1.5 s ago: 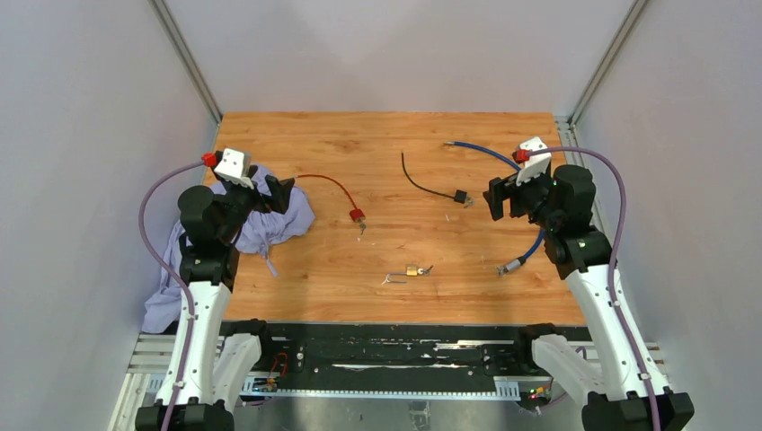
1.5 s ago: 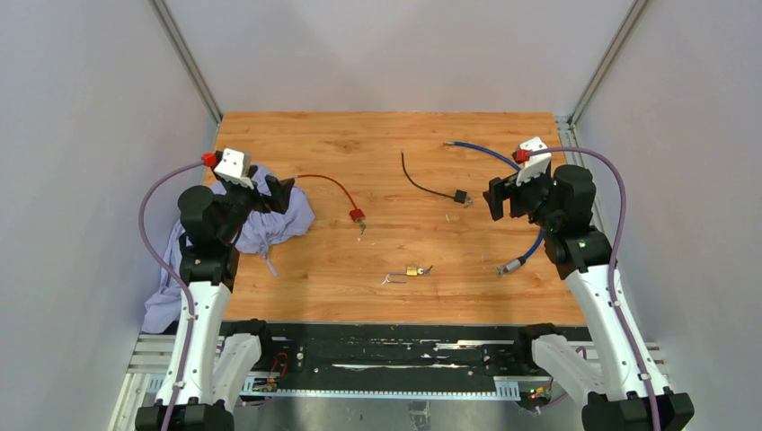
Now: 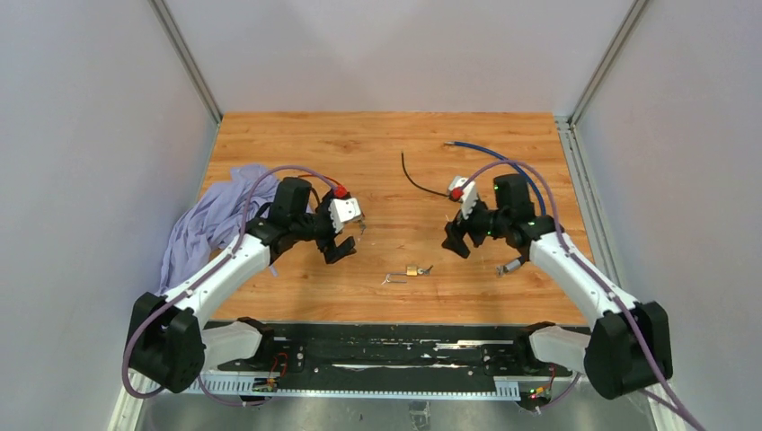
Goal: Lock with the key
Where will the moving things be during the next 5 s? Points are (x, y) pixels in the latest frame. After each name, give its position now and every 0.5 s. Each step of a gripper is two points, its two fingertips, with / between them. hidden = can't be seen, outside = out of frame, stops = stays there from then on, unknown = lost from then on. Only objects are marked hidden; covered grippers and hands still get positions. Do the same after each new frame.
brass padlock: (406, 274) (406, 274) (406, 274) (406, 274) (407, 269) (407, 260) (406, 252) stops
robot's left gripper: (346, 218)/(356, 250) (337, 212)/(351, 243) (324, 204)/(343, 233) (324, 204)/(343, 233) (328, 206)/(347, 233) (360, 218)/(371, 242) (390, 226)/(394, 248) (397, 227)/(398, 247) (399, 231)/(399, 248) stops
robot's right gripper: (443, 244)/(457, 219) (417, 280)/(420, 256) (411, 282)/(412, 260) (410, 274)/(410, 265) (415, 270)/(415, 261) (414, 250)/(415, 241) (417, 242)/(418, 233) (415, 247)/(416, 237) stops

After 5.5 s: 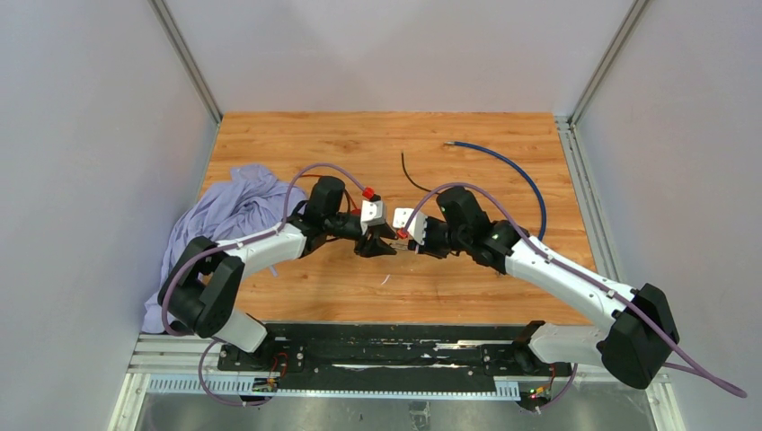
robot's left gripper: (398, 239)/(397, 252) (400, 241)/(399, 249) (401, 245)/(401, 245) (400, 234)/(400, 235) (400, 235)/(400, 235) (400, 236)/(400, 237) (401, 239)/(401, 240) (403, 240)/(402, 241) (404, 239)/(404, 239) (409, 238)/(409, 239) (410, 239)/(410, 239)
robot's right gripper: (415, 246)/(416, 236) (415, 246)/(416, 236) (414, 245)/(417, 233) (413, 246)/(418, 221) (415, 245)/(417, 230) (414, 242)/(415, 238) (414, 247)/(414, 243) (413, 248)/(414, 244) (414, 246)/(415, 242) (419, 244)/(420, 240) (420, 245)/(421, 241)

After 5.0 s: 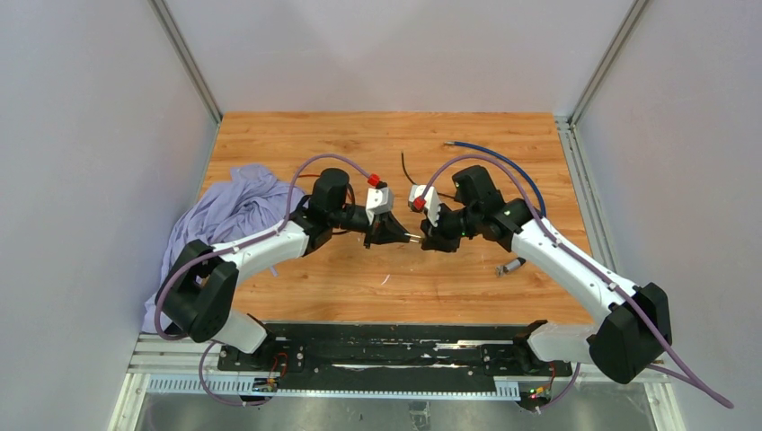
small silver keys: hidden hidden hidden hidden hidden hidden (430, 249) (427, 240) (425, 239) stops
robot's right gripper: (421, 246)/(421, 242) (421, 247)/(422, 243) (421, 250)/(422, 246) (421, 250)/(422, 247) (424, 250)/(425, 246) (417, 245)/(420, 234) (415, 239)/(420, 216) (420, 238)/(422, 216) (420, 240)/(421, 227) stops

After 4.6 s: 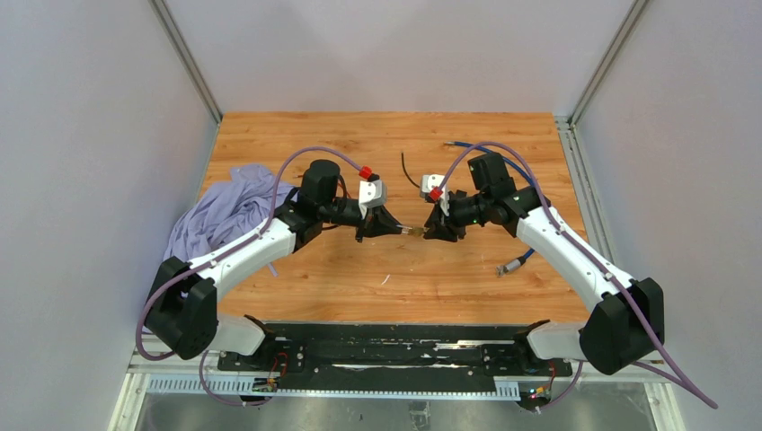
brass padlock: (412, 231) (412, 230) (411, 229) (406, 224) (397, 219) (364, 206) (337, 185) (324, 178) (320, 177) (326, 197) (334, 236)
small silver keys: (427, 235) (427, 234) (428, 233) (429, 227) (430, 225) hidden hidden hidden hidden (342, 281) (342, 281)
robot's left gripper: (402, 230)/(402, 230) (402, 228)/(402, 229) (402, 228)/(402, 229) (398, 222)/(398, 223) (392, 221)/(392, 221) (354, 204)/(354, 205) (335, 188)/(335, 189) (319, 181)/(319, 181) (312, 180)/(313, 180) (320, 195)/(321, 196) (328, 239)/(328, 239)
robot's right gripper: (424, 236)/(424, 227) (423, 235)/(423, 230) (423, 235)/(423, 231) (429, 229)/(430, 225) (430, 228)/(431, 224) (409, 243)/(410, 239) (391, 269)/(391, 265) (353, 275)/(354, 271) (340, 281)/(340, 277) (345, 274)/(348, 256) (394, 239)/(400, 222)

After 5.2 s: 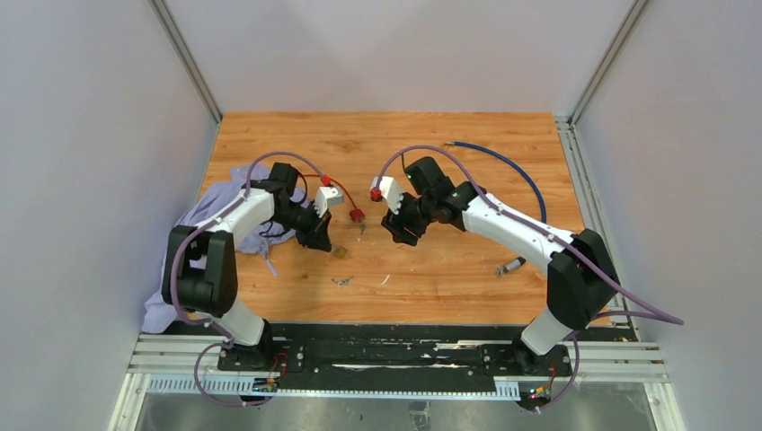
red cable lock: (341, 196) (341, 196) (341, 196) (341, 196) (341, 196) (341, 196) (341, 196) (341, 196) (348, 203) (363, 214) (377, 225)
robot's left gripper: (331, 248)/(331, 249) (335, 251)/(336, 252) (333, 246)/(336, 251) (325, 239)/(333, 247) (314, 198)/(334, 218) (317, 183)/(337, 203) (339, 191)/(356, 207) (353, 206)/(367, 216) (378, 228)/(388, 238) (393, 229)/(403, 247) (355, 186)/(376, 207)
robot's right gripper: (395, 240)/(400, 222) (399, 239)/(404, 221) (400, 240)/(405, 223) (400, 240)/(405, 223) (405, 229)/(414, 205) (433, 202)/(448, 178) (443, 210)/(460, 188) (444, 214)/(460, 192) (445, 215)/(461, 193) (448, 213)/(466, 194) (421, 234)/(440, 221)

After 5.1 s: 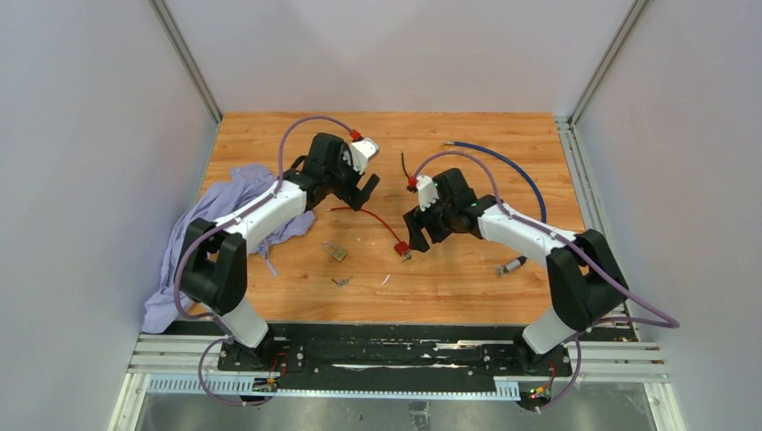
red cable lock: (381, 229) (380, 227) (380, 227) (382, 225) (391, 216) (397, 217) (397, 220) (398, 220) (399, 220) (400, 215) (404, 208)
robot's left gripper: (345, 176)/(368, 197) (322, 165)/(349, 185) stops
robot's right gripper: (411, 246)/(428, 232) (394, 252)/(409, 241) (394, 253)/(408, 242) (396, 253)/(405, 247) (413, 235)/(420, 228) (424, 239)/(431, 230) (423, 245)/(430, 237) (421, 247)/(432, 238) (422, 246)/(432, 238) (425, 241)/(433, 236) (429, 221)/(436, 213)

